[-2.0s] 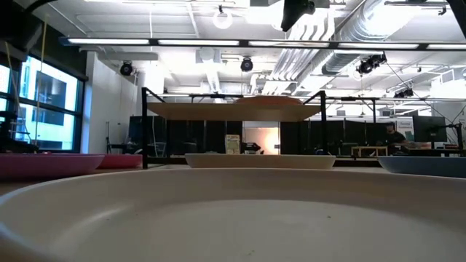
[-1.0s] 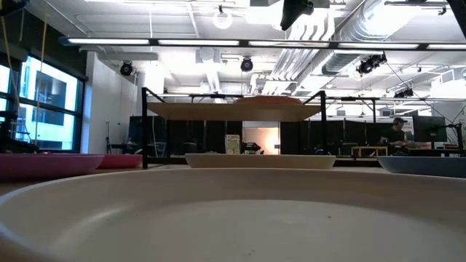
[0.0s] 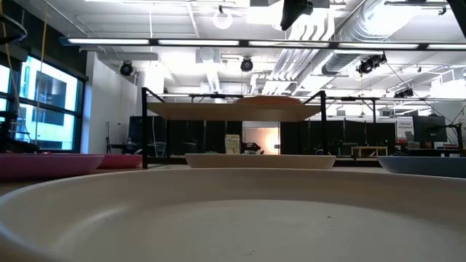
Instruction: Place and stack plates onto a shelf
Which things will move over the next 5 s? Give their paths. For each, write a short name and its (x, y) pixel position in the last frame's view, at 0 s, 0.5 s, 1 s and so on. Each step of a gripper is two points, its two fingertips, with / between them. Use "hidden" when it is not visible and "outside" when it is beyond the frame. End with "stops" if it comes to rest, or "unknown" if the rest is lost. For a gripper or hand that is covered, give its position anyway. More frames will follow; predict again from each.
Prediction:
peach plate: hidden hidden hidden (40, 36) (132, 33) (192, 37) (204, 49) (212, 57) (215, 58) (218, 54) (219, 53)
robot's left gripper: outside outside outside outside (112, 57)/(112, 57) (155, 61)/(155, 61) (172, 57)/(172, 57) (182, 64)/(182, 64) (186, 59)/(186, 59) (189, 57)/(189, 57) (191, 55)/(191, 55)
robot's right gripper: (282, 27)/(283, 29) (282, 27)/(283, 29) (282, 27)/(283, 29) (282, 27)/(283, 30) (281, 19)/(282, 21) (273, 16)/(275, 20) (251, 18)/(255, 20) (241, 20)/(246, 21) (237, 30)/(243, 28) (235, 33)/(241, 31) (239, 35)/(239, 35)

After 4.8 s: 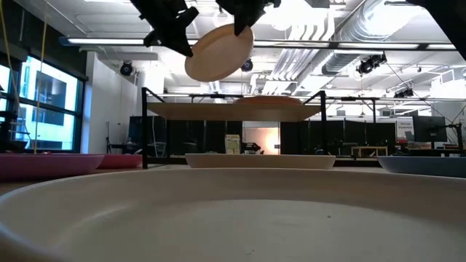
peach plate: (219, 52) (220, 53) (228, 51) (236, 49) (248, 52) (261, 65) (267, 83) (270, 94) (268, 97) stops
robot's left gripper: (191, 55)/(191, 55) (192, 54)/(192, 54) (194, 54)/(196, 53) (186, 38)/(189, 36) (165, 27)/(168, 24) (161, 28)/(164, 25) (161, 28)/(164, 26) (160, 30)/(164, 27) (164, 37)/(168, 34) stops
robot's right gripper: (237, 34)/(241, 34) (240, 35)/(240, 35) (242, 34)/(242, 34) (246, 35)/(246, 35) (270, 42)/(270, 42) (277, 62)/(277, 62) (280, 90)/(280, 90) (282, 101)/(282, 101) (281, 102)/(281, 102) (279, 101)/(279, 101) (280, 103)/(282, 105)

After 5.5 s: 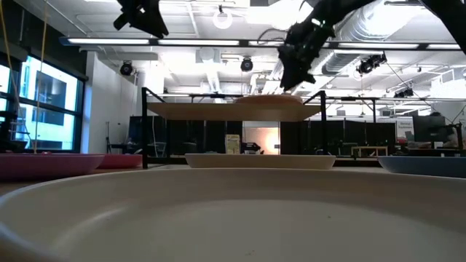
robot's left gripper: (164, 37)/(167, 35) (151, 58)/(154, 55) (151, 53)/(152, 49) (140, 48)/(139, 43) (146, 36)/(145, 30) (170, 38)/(170, 29) (185, 61)/(187, 47) (177, 114)/(181, 101) (184, 149)/(189, 139) (185, 155)/(191, 146) (186, 155)/(192, 146)
robot's right gripper: (280, 88)/(283, 91) (292, 61)/(295, 64) (275, 32)/(277, 38) (286, 10)/(286, 17) (336, 42)/(334, 47) (353, 29)/(353, 34) (355, 29)/(354, 34) (350, 28)/(349, 33) stops

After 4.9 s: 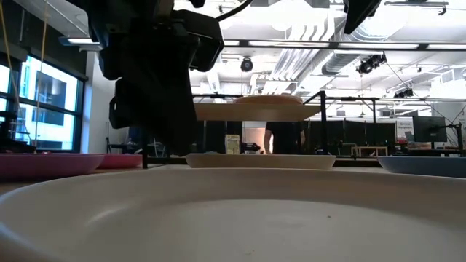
off-white plate: (240, 217) (241, 217) (242, 218) (243, 218) (240, 134) (246, 48) (252, 27) (244, 44) (237, 58) stops
robot's left gripper: (186, 155)/(192, 146) (198, 169)/(205, 160) (196, 178)/(204, 170) (197, 204)/(206, 196) (197, 201)/(197, 201) (205, 82)/(205, 82) (216, 51)/(216, 51) (212, 61)/(212, 61) (210, 58)/(210, 58) (209, 58)/(209, 58) (211, 55)/(211, 54)
robot's right gripper: (349, 27)/(348, 32) (348, 27)/(347, 32) (349, 27)/(347, 32) (349, 27)/(347, 33) (349, 27)/(348, 32) (344, 22)/(343, 28) outside/(312, 3) (286, 8)/(290, 12) (262, 31)/(268, 32) (255, 46)/(260, 47) (259, 48)/(259, 48)

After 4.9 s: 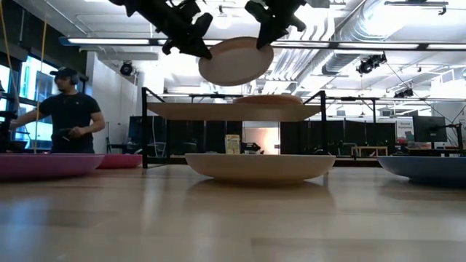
off-white plate: (236, 61) (246, 57) (256, 53) (273, 72) (270, 90) (266, 95) stops
robot's left gripper: (211, 55)/(211, 55) (214, 53)/(217, 51) (208, 36)/(211, 33) (206, 37)/(210, 34) (204, 38)/(208, 36) (204, 38)/(208, 36) (204, 39)/(208, 36) (204, 39)/(207, 36) (210, 40)/(213, 37) (210, 47)/(211, 43) (204, 48)/(206, 43)
robot's right gripper: (259, 48)/(259, 48) (263, 50)/(263, 50) (278, 44)/(278, 44) (293, 74)/(293, 74) (289, 92)/(289, 92) (287, 95)/(287, 95) (286, 102)/(286, 102) (282, 100)/(286, 102) (285, 61)/(289, 64) (308, 33)/(311, 39) (363, 50)/(362, 58)

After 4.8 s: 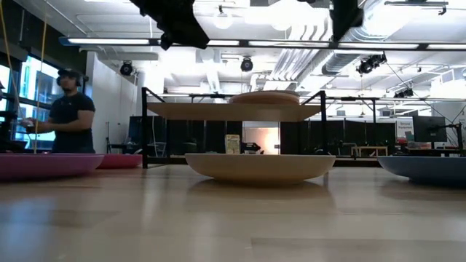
pale green plate: hidden hidden hidden hidden hidden hidden hidden (358, 46) (282, 39) (268, 57) (264, 79)
robot's left gripper: (207, 46)/(209, 42) (193, 56)/(196, 51) (189, 54)/(191, 48) (188, 51)/(191, 45) (188, 51)/(191, 45) (185, 54)/(188, 48) (185, 57)/(188, 51) (185, 66)/(187, 62) (181, 74)/(183, 72) stops
robot's right gripper: (336, 34)/(336, 41) (413, 74)/(404, 82) outside outside outside outside outside (361, 58)/(361, 58) (313, 47)/(313, 47) (291, 64)/(291, 64) (291, 82)/(291, 82)

